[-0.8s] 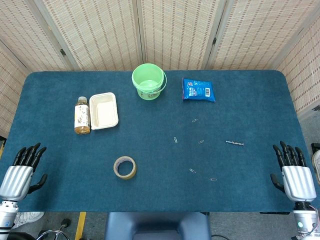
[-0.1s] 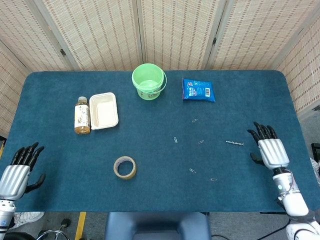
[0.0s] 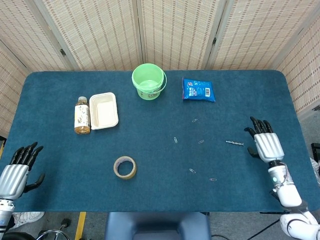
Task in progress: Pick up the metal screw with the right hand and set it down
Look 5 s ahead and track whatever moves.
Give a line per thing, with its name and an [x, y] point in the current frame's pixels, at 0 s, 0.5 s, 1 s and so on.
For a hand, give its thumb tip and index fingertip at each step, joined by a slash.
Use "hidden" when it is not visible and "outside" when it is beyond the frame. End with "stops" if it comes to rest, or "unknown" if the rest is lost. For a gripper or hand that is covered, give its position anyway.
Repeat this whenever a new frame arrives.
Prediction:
metal screw: [235, 143] [235, 143] [235, 143] [235, 143] [235, 143] [236, 143] [237, 141] [238, 139] [233, 136] [221, 135] [212, 135]
right robot hand: [249, 148]/[245, 130] [235, 144]/[232, 133] [232, 143]/[229, 138] [230, 143]/[229, 139] [229, 143]/[228, 140] [230, 143]/[229, 140] [230, 141]/[230, 138] [230, 138]/[230, 135] [225, 137]/[225, 134] [214, 136]/[213, 133] [204, 136]/[204, 133]

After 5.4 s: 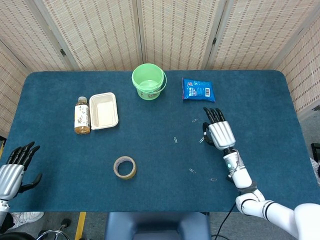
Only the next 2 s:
metal screw: [213, 134] [238, 137] [251, 144] [238, 145] [239, 145]
paper clip: [202, 140] [225, 141] [238, 148] [242, 152] [245, 153]
right robot hand: [205, 136]/[205, 132] [230, 138]/[230, 134] [243, 145]/[245, 140] [246, 148]/[245, 122] [263, 164]/[265, 137]

